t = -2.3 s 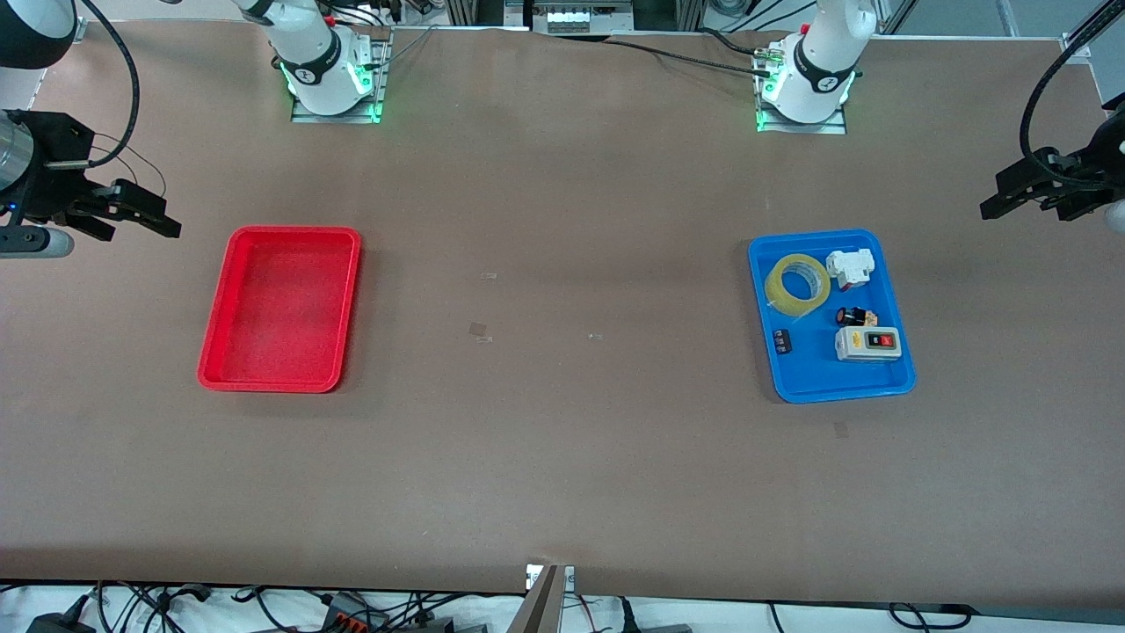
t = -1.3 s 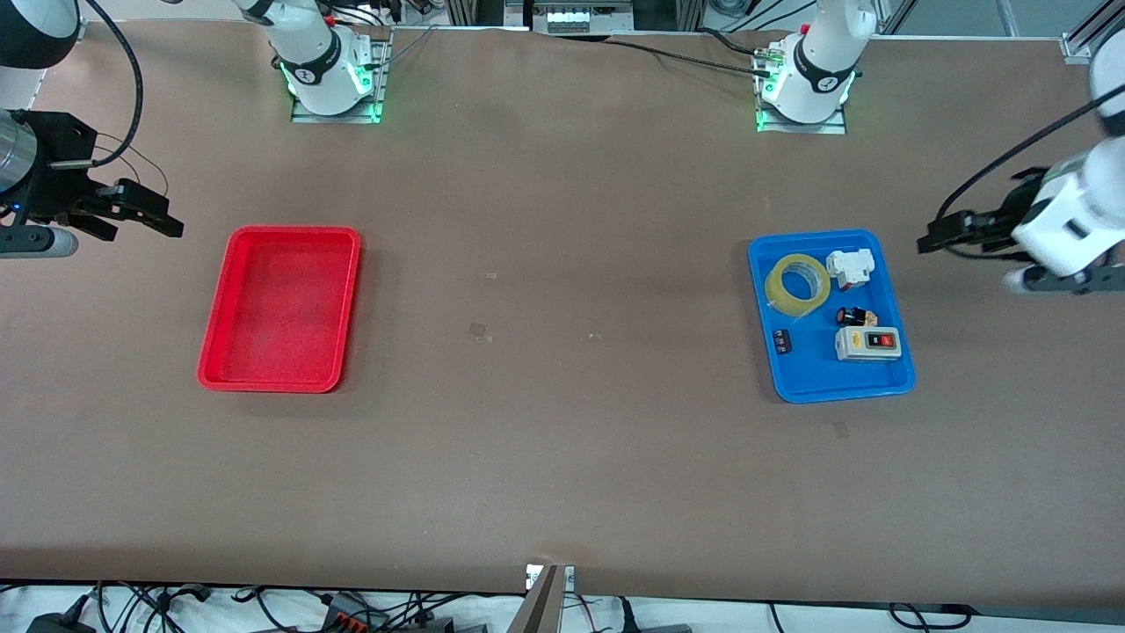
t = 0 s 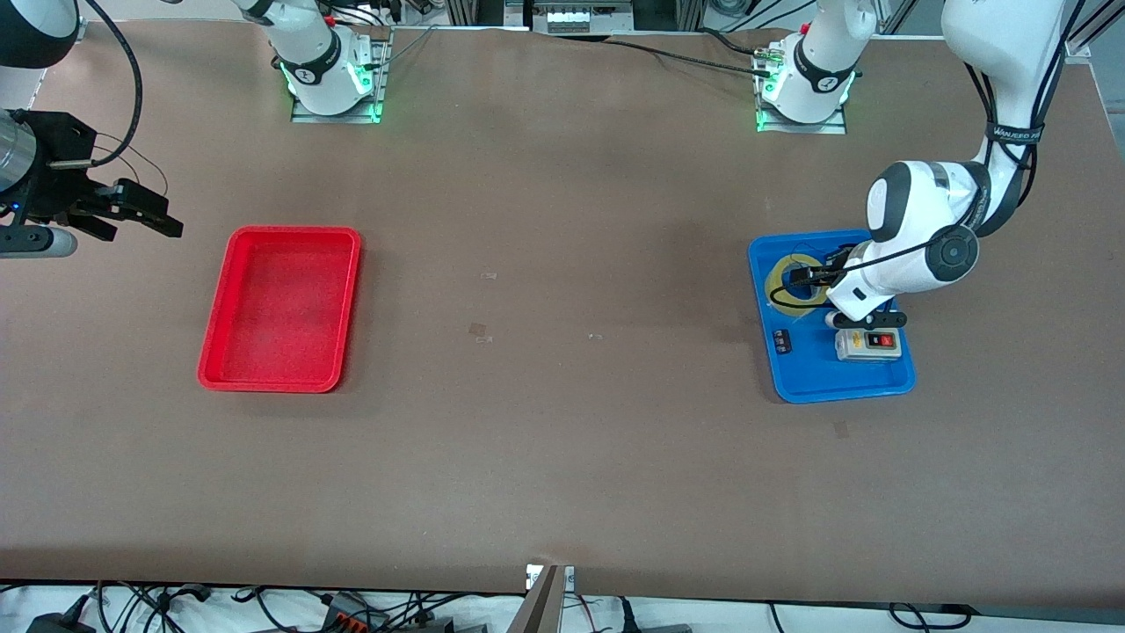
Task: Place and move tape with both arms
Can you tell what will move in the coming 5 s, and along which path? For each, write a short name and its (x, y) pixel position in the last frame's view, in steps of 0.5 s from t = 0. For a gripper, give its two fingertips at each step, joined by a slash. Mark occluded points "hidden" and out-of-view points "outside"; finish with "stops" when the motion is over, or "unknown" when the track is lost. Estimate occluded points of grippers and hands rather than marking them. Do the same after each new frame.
yellow tape roll: (798, 285) (791, 285) (791, 281) (698, 291) (606, 303) (547, 317) stops
robot's left gripper: (796, 281)/(840, 280) (810, 281)/(825, 281) (818, 278)/(827, 278) (768, 285)/(777, 284) (618, 298)/(627, 294) (559, 305)/(568, 301) (589, 341)/(630, 313) (757, 327)/(807, 301) (848, 295)/(904, 280) (954, 230)/(1026, 236) (996, 202)/(1077, 212)
robot's right gripper: (103, 230)/(169, 229) (103, 230)/(169, 229) (104, 230)/(170, 229) (104, 230)/(170, 229) (103, 230)/(169, 229) (100, 231)/(166, 230) (114, 243)/(177, 243) (217, 279)/(273, 272) (390, 302)/(442, 291) (488, 302)/(535, 293) (485, 314)/(532, 308)

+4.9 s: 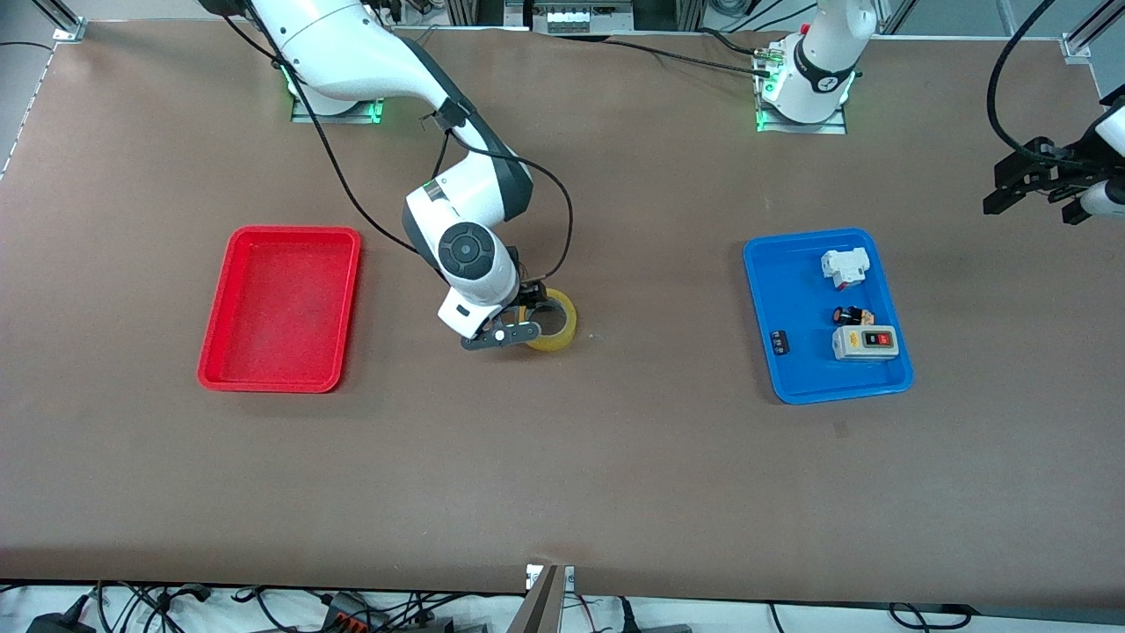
yellow tape roll: (547, 318) (547, 318) (547, 318) (535, 327) (494, 339) (363, 337) (300, 322) (284, 313) stops
robot's right gripper: (483, 311)/(529, 303) (490, 320)/(536, 316) (494, 323)/(535, 321) (513, 326)/(523, 325) (466, 333)/(477, 333) (311, 330)/(322, 332) (255, 313)/(266, 315) (254, 301)/(264, 304) (256, 299)/(266, 302) (239, 298)/(270, 307) (187, 297)/(239, 308)

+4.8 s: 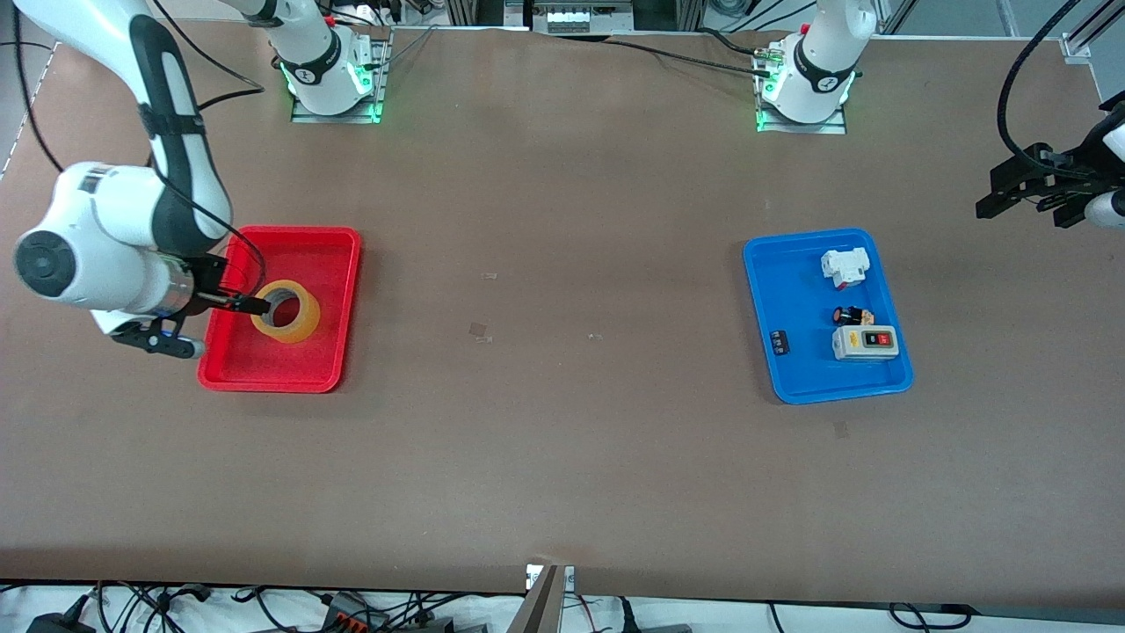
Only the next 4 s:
robot's right gripper: (211, 295)/(259, 307) (141, 301)/(202, 306) (108, 299)/(175, 302) (88, 299)/(154, 301) (112, 270)/(177, 270) (112, 258)/(177, 258) (111, 234)/(176, 233) (112, 216)/(178, 215) (116, 214)/(181, 213)

